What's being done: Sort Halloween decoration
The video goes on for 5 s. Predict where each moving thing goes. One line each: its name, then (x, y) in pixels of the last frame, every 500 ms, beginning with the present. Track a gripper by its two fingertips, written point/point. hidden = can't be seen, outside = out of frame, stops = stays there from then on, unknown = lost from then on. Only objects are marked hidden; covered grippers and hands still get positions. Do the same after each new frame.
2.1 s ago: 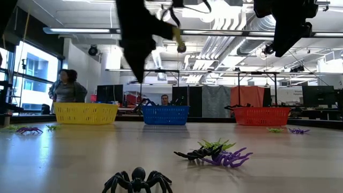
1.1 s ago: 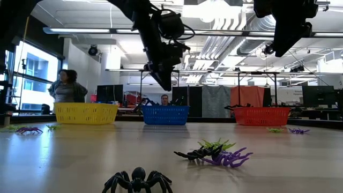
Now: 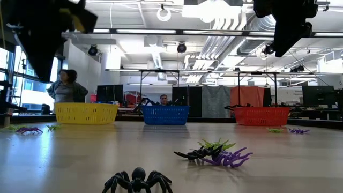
robot's left gripper: (46, 80)/(48, 82) (52, 103)/(55, 110) (55, 124)/(58, 131) (56, 131)/(56, 131) (75, 90)/(75, 91) (100, 84)/(101, 85) (98, 105)/(98, 105) (96, 104)/(100, 106) (84, 75)/(89, 74) (12, 75)/(19, 74) (13, 102)/(14, 105)

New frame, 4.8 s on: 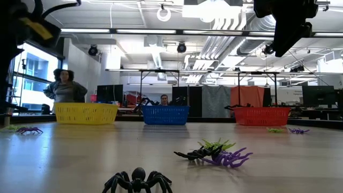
purple toy spider: (29, 130) (29, 130) (29, 130) (29, 130) (33, 113) (76, 74) (115, 65) (136, 82) (158, 100) hidden hidden
robot's left gripper: outside (27, 112)/(26, 117) (37, 127)/(35, 135) (32, 134)/(32, 136) (27, 122)/(27, 122) (85, 59)/(85, 59) (140, 62)/(140, 62) (160, 84)/(160, 84) (164, 101)/(164, 101) (164, 98)/(167, 97) (169, 49)/(172, 45)

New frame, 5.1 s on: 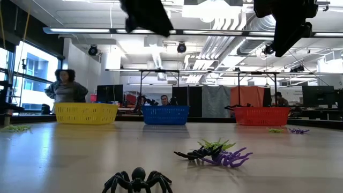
robot's left gripper: (170, 35)/(172, 30) (120, 44)/(123, 36) outside outside outside outside outside outside (2, 92)/(2, 92) (149, 91)/(149, 91) (171, 90)/(171, 90)

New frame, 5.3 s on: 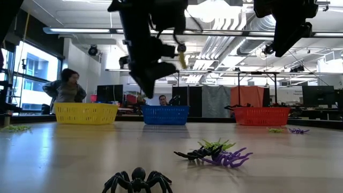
green toy spider: (146, 98) (120, 100) (95, 102) hidden hidden hidden hidden hidden hidden hidden hidden
robot's left gripper: (151, 96)/(151, 96) (117, 90)/(117, 90) (97, 97)/(98, 98) (93, 89)/(96, 88) (37, 79)/(42, 77) outside outside outside outside outside outside

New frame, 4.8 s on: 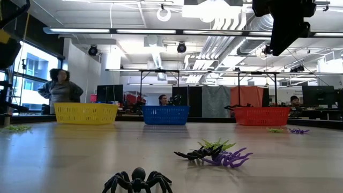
robot's left gripper: outside (34, 68)/(34, 68) (94, 80)/(94, 80) (93, 107)/(94, 107) (97, 99)/(100, 100) (38, 85)/(43, 84) outside outside outside outside outside

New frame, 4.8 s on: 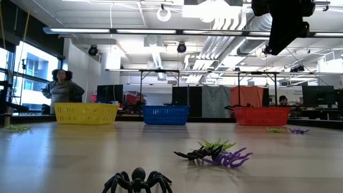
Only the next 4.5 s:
green toy spider: hidden hidden (69, 79) (100, 91) (106, 103) hidden hidden hidden hidden hidden
robot's left gripper: outside outside (84, 82)/(84, 82) (103, 91)/(103, 91) (107, 96)/(109, 98) (137, 75)/(139, 75) (167, 104)/(169, 105) (142, 104)/(139, 108) (152, 122)/(145, 132) (163, 171)/outside

